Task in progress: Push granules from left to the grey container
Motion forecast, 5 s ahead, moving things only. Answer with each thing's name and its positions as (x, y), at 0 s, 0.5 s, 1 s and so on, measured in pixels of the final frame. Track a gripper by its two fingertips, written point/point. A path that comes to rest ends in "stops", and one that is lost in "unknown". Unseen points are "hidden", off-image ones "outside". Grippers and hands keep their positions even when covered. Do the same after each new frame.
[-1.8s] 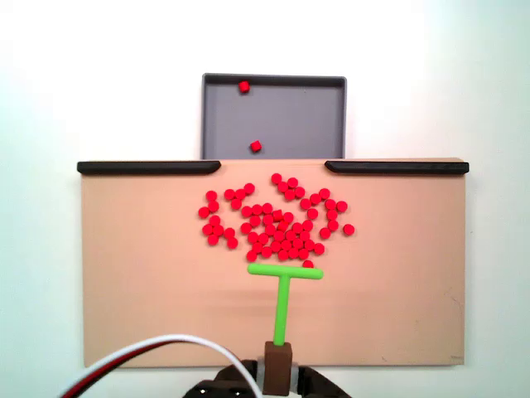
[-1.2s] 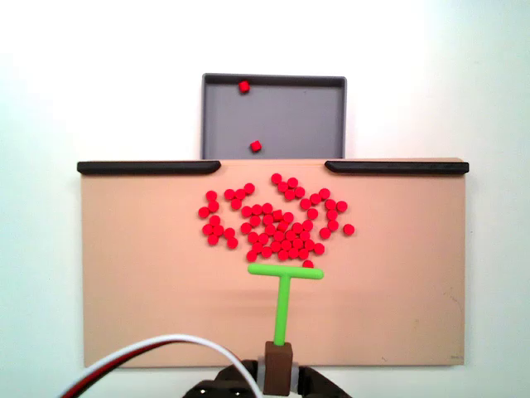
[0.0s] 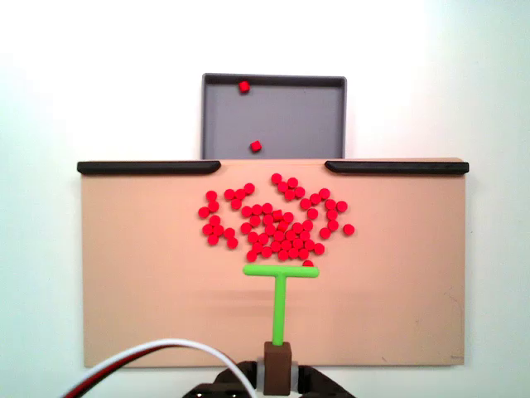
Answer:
green T-shaped pusher with brown handle: (279, 327) (281, 326) (258, 328) (199, 336) (165, 335) (161, 298) (139, 256) (120, 244) (126, 233) (136, 225) (147, 220)
black robot gripper: (259, 362)/(296, 366) (259, 360)/(295, 366) (233, 360)/(269, 369) (169, 364)/(205, 379) (132, 354)/(162, 376) (127, 305)/(147, 334) (106, 256)/(117, 287) (88, 239)/(98, 271) (95, 227)/(103, 257) (107, 219)/(114, 247) (119, 213)/(124, 240)

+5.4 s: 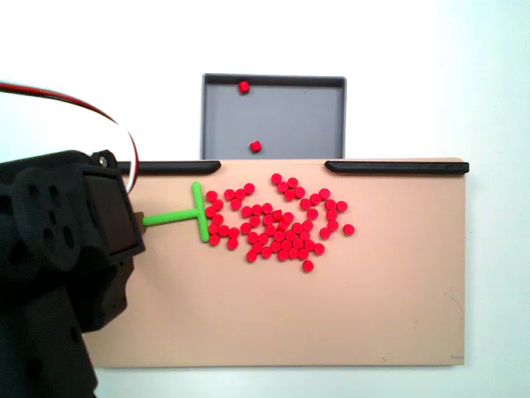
green T-shaped pusher with brown handle: (154, 220) (165, 218) (174, 216) (178, 214) (182, 212) (185, 210) (189, 208) (191, 207) (193, 206) (195, 204) (200, 202)
black robot gripper: (127, 211)/(131, 238) (139, 209)/(144, 235) (149, 207)/(153, 233) (153, 206)/(158, 232) (158, 204)/(163, 230) (161, 203)/(167, 228) (165, 201)/(171, 227) (167, 200)/(174, 225) (169, 199)/(176, 224) (171, 198)/(179, 223) (177, 197)/(185, 221)

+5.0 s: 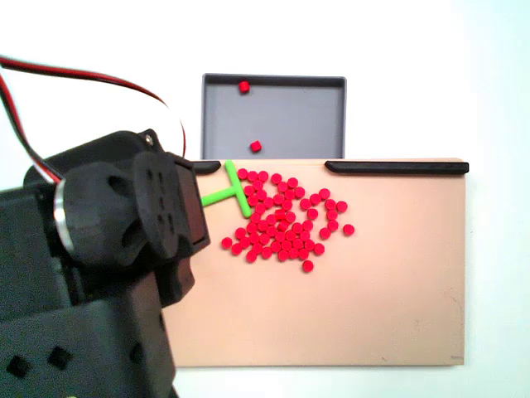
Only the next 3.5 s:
green T-shaped pusher with brown handle: (200, 202) (200, 202) (198, 199) (203, 241) (240, 317) (261, 342) (267, 334) (272, 333)
black robot gripper: (177, 197)/(185, 221) (177, 196)/(185, 221) (174, 195)/(183, 221) (170, 250)/(191, 276) (210, 344)/(245, 359) (239, 378)/(278, 382) (246, 370)/(285, 374) (250, 369)/(289, 374)

